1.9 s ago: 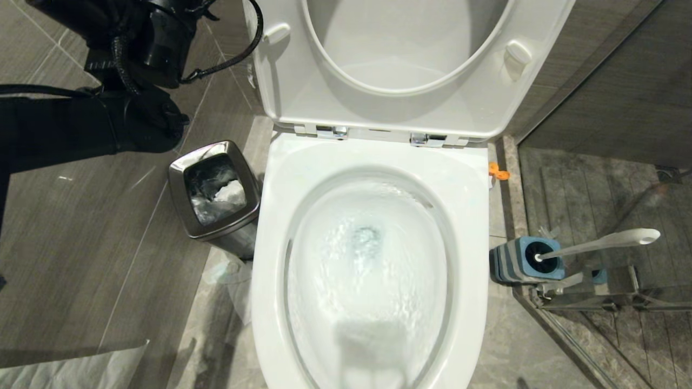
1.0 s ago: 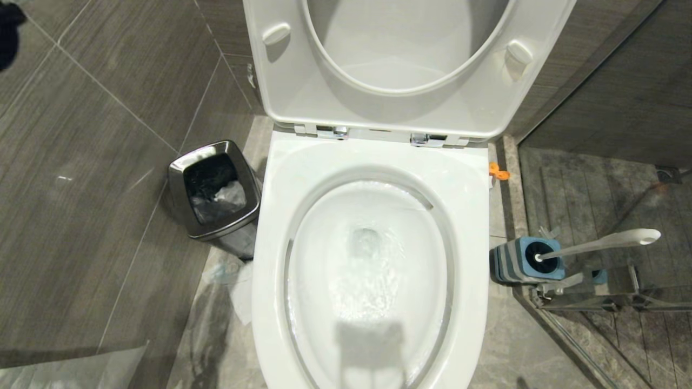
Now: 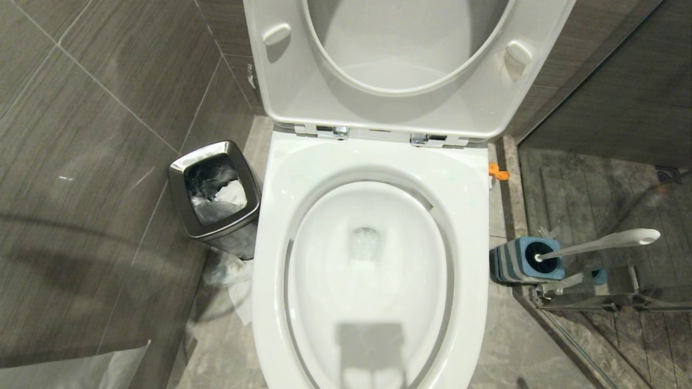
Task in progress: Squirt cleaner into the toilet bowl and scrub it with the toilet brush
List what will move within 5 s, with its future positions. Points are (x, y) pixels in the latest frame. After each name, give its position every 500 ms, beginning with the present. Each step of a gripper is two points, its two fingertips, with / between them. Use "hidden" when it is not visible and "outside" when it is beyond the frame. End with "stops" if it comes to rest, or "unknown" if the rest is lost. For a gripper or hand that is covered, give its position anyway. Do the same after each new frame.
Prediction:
robot's left gripper: outside outside outside outside outside outside outside outside outside (246, 18)/(247, 18) (251, 7)/(252, 7)

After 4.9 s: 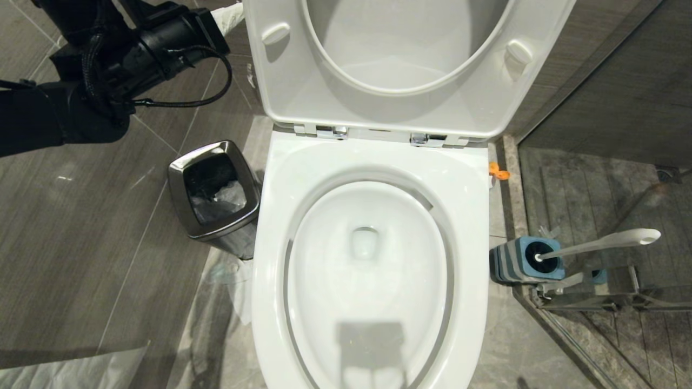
white toilet seat ring: (401, 48) (403, 48) (403, 48) (407, 49) (414, 51) (422, 53) (429, 56) (433, 67) (428, 154) (416, 208) (401, 223)
white toilet lid: (402, 37) (404, 37) (404, 37) (408, 39) (416, 42) (423, 44) (427, 46) (423, 50) (419, 51) (414, 56) (410, 61)
robot's left gripper: (249, 8)/(250, 8) (266, 12)/(267, 12) (274, 24)/(275, 24) (262, 9)/(263, 9) (250, 25)/(251, 25) outside outside outside outside outside outside

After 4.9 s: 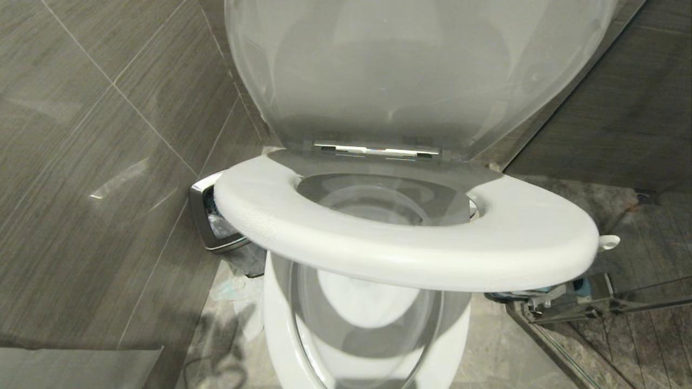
white toilet seat ring: (402, 219) (399, 233) (396, 247) (393, 261) (391, 268) (389, 274) (387, 278) (385, 281) hidden hidden hidden
white toilet lid: (410, 61) (412, 62) (414, 63) (416, 65) (417, 78) (411, 141) (398, 246) (389, 271) (385, 275) (381, 278) (377, 279)
robot's left gripper: outside outside outside outside (274, 12)/(275, 13) (229, 118)/(230, 120) (270, 228)/(271, 231) (276, 329)/(276, 333) (297, 355)/(297, 358) (326, 366)/(326, 369) (347, 371)/(348, 374)

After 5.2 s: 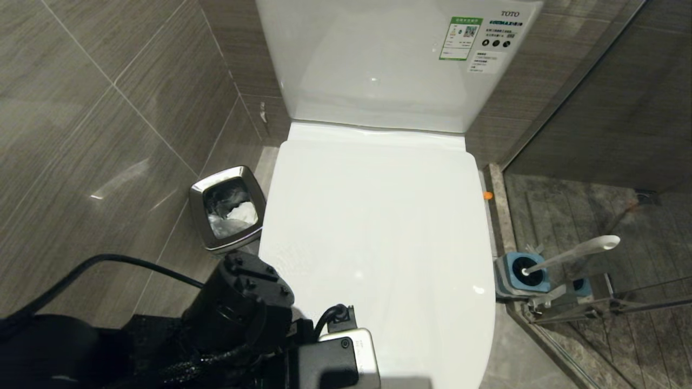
robot's left gripper: (350, 376)/(350, 378) (350, 388)/outside outside (353, 381)/(354, 384) (335, 285)/(336, 287) (315, 176)/(317, 177) (232, 98)/(233, 99) (141, 24)/(143, 24) outside outside outside

